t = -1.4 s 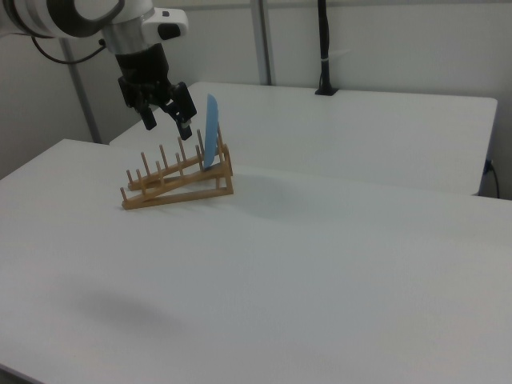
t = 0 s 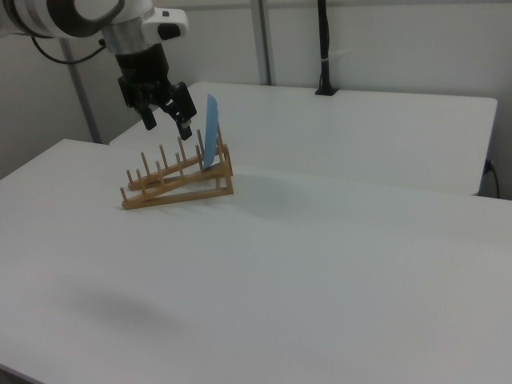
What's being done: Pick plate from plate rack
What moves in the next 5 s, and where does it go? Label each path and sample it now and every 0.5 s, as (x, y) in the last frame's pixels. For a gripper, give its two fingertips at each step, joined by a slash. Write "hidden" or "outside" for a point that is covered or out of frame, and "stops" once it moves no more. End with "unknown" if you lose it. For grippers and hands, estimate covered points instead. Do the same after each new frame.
blue plate: (211, 131) (211, 131) (211, 131) (211, 131) (211, 131) (211, 131) (211, 131) (211, 131) (211, 131) (209, 129) (208, 113)
gripper: (187, 137)/(155, 129) (187, 137)/(154, 129) (197, 141)/(157, 139) (220, 116)/(184, 114) (224, 109)/(194, 100) (223, 106)/(198, 96) (222, 104)/(199, 97) (222, 108)/(200, 102) (213, 108)/(200, 106) (215, 111)/(206, 110) (214, 111)/(210, 111)

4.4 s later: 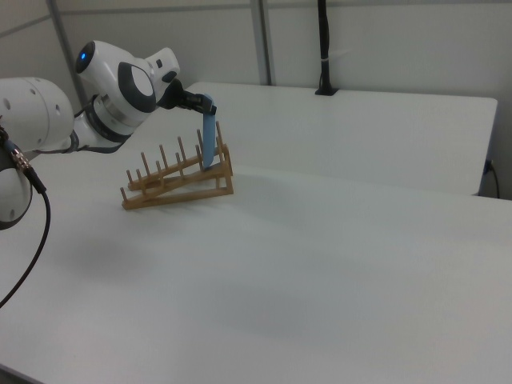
blue plate: (209, 131) (209, 115) (208, 99) (208, 83) (185, 113) (162, 147) (159, 195) (158, 240) (171, 251) (183, 261) (183, 265)
gripper: (215, 111)/(205, 110) (214, 112)/(209, 111) (215, 104)/(212, 104) (216, 80)/(214, 79) (216, 101)/(214, 101) (185, 133)/(182, 133) (187, 185)/(184, 184) (200, 229)/(196, 228) (215, 250)/(211, 249) (225, 263)/(220, 262) (240, 240)/(207, 230)

